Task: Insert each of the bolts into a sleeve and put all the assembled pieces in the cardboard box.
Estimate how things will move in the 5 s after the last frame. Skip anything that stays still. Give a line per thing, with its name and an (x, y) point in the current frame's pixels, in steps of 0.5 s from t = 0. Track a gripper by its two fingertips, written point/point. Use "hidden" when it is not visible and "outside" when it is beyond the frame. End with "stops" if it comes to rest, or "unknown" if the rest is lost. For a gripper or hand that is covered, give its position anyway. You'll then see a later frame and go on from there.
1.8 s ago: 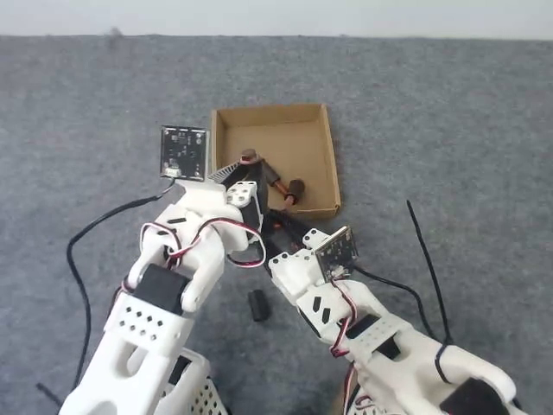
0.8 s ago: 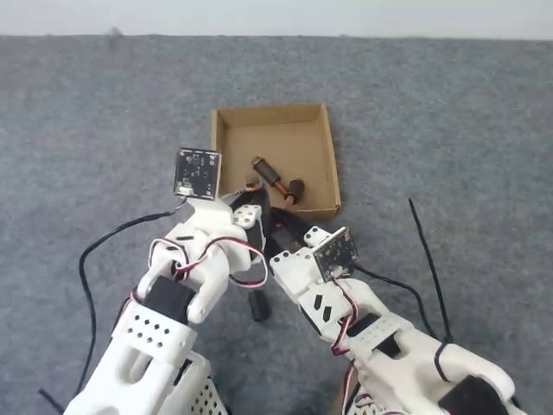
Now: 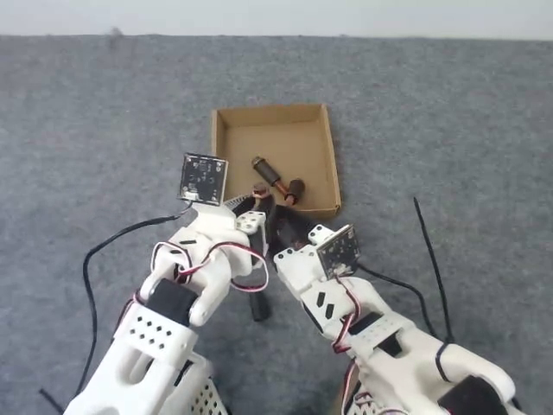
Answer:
copper bolt: (264, 207) (276, 214) (279, 211) (281, 208) (282, 207) (288, 202) (294, 198) (299, 187) (304, 163) (304, 168) (308, 178)
black sleeve: (270, 213) (276, 215) (278, 211) (280, 208) (281, 207) (287, 202) (293, 198) (299, 187) (304, 161) (303, 164) (307, 170)
left gripper: (254, 196)/(271, 196) (253, 206)/(277, 213) (244, 206)/(273, 212) (227, 200)/(257, 205) (185, 181)/(208, 178) (163, 194)/(186, 189) (141, 206)/(164, 200) (123, 215)/(147, 208) (121, 210)/(145, 202) stops
right gripper: (264, 216)/(278, 207) (269, 216)/(286, 205) (270, 213)/(288, 203) (271, 210)/(290, 201) (273, 209)/(292, 200) (279, 203)/(298, 195) (285, 197)/(304, 190) (290, 186)/(310, 180) (294, 162)/(313, 157) (294, 168)/(313, 163) (298, 175)/(318, 170)

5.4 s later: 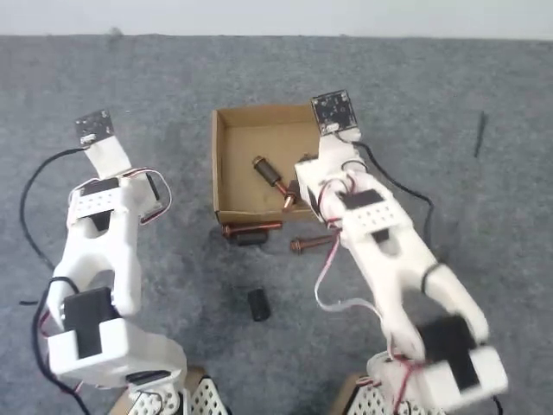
left gripper: (119, 211)/(143, 202) (119, 211)/(143, 202) (119, 211)/(143, 202) (119, 211)/(143, 202) (119, 211)/(143, 202) (119, 211)/(143, 202) (120, 211)/(144, 202) (120, 211)/(145, 202) (128, 210)/(152, 202) (177, 209)/(201, 207) (271, 226)/(295, 234)
right gripper: (296, 177)/(323, 170) (277, 243)/(298, 231) (260, 301)/(281, 285) (254, 311)/(274, 297) (250, 310)/(270, 299) (251, 309)/(268, 301) (306, 282)/(324, 278) (361, 256)/(380, 255) (405, 235)/(424, 236) stops

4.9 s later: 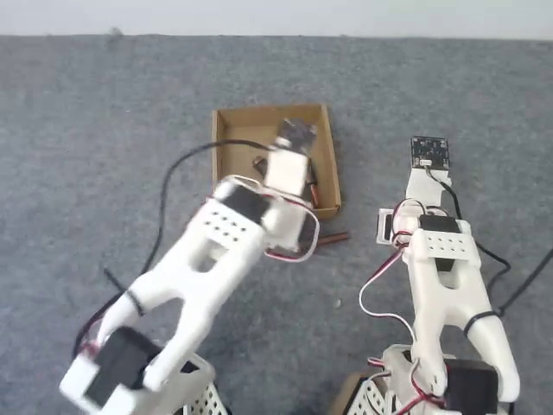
left gripper: (268, 221)/(292, 228) (285, 240)/(308, 250) (302, 245)/(326, 253) (304, 239)/(330, 245) (294, 240)/(320, 245) (285, 241)/(310, 245) (277, 241)/(301, 244) (280, 237)/(301, 240) (285, 235)/(301, 238) (276, 232)/(296, 241) (274, 238)/(298, 243)
right gripper: (405, 236)/(424, 237) (413, 237)/(431, 239) stops

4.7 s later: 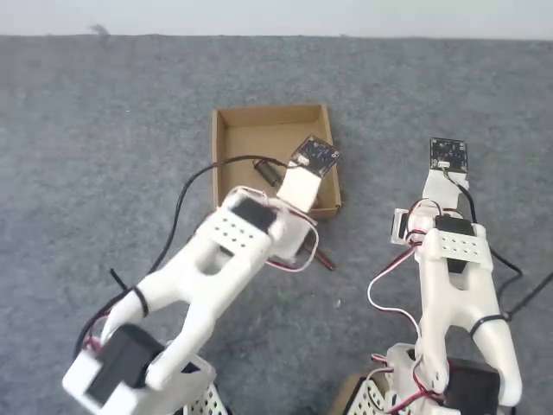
copper bolt: (312, 249) (312, 249) (312, 249) (310, 247) (302, 257) (292, 263) (281, 258) (286, 262) (286, 262) (284, 259) (276, 257)
left gripper: (271, 232)/(294, 242) (276, 243)/(301, 244) (281, 247)/(306, 241) (284, 241)/(308, 234) (287, 243)/(305, 240) (288, 243)/(302, 245) (280, 239)/(296, 245) (278, 238)/(302, 247) (282, 237)/(305, 247) (288, 239)/(302, 246) (277, 238)/(291, 244)

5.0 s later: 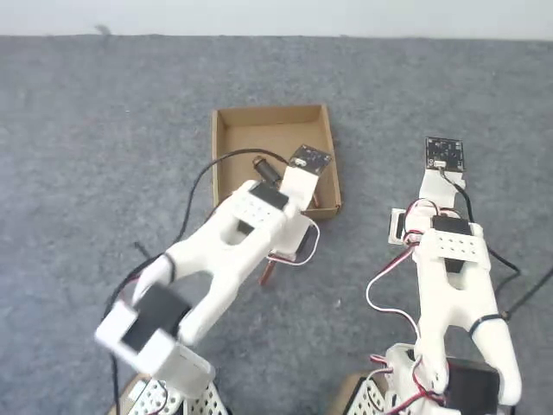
black sleeve: hidden hidden (365, 147) (362, 121) (351, 124) (322, 175) (285, 219) (277, 223) stops
copper bolt: (276, 257) hidden hidden hidden hidden hidden hidden hidden hidden (224, 184) (245, 176)
left gripper: (277, 238)/(291, 244) (215, 226)/(230, 229) (156, 234)/(171, 231) (133, 239)/(147, 233) (132, 238)/(147, 232) (132, 237)/(147, 232) (132, 237)/(147, 232) (139, 234)/(154, 229) (162, 220)/(177, 218) (203, 180)/(220, 179) (232, 158)/(250, 157)
right gripper: (414, 237)/(433, 239) (390, 233)/(410, 232) (365, 176)/(385, 173) (352, 120)/(372, 117) (341, 123)/(362, 118) (312, 176)/(333, 168) (275, 223)/(294, 211) (268, 228)/(287, 215) (271, 225)/(291, 213) stops

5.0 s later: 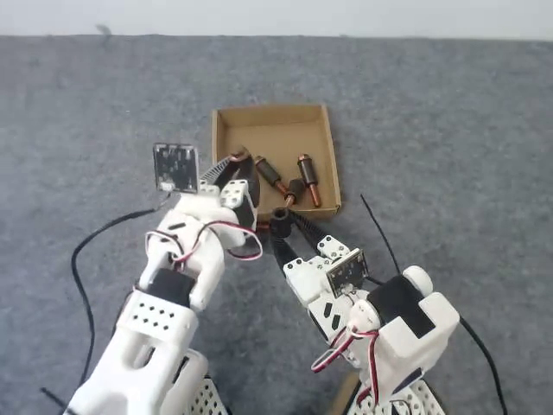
black sleeve: (281, 222) (281, 226) (277, 232) (274, 234) (274, 235) (275, 235) (276, 234) (277, 234) (277, 233) (277, 228) (279, 225)
copper bolt: (245, 176) (254, 182) (257, 185) (257, 185) (260, 190) (263, 195) (263, 198) (264, 200) (266, 202) (269, 207) (273, 213)
left gripper: (232, 158)/(250, 157) (243, 167)/(260, 167) (246, 171)/(263, 170) (245, 171)/(262, 170) (248, 176)/(266, 175) (250, 181)/(268, 180) (250, 183)/(268, 184) (250, 185)/(268, 186) (253, 188)/(271, 188) (257, 193)/(275, 194) (262, 199)/(280, 201)
right gripper: (271, 226)/(291, 214) (271, 230)/(291, 218) (267, 235)/(286, 223) (264, 238)/(283, 225) (265, 239)/(283, 226) (266, 239)/(284, 226) (267, 237)/(285, 224) (268, 238)/(286, 225) (268, 237)/(286, 224) (269, 233)/(287, 220) (270, 229)/(289, 217)

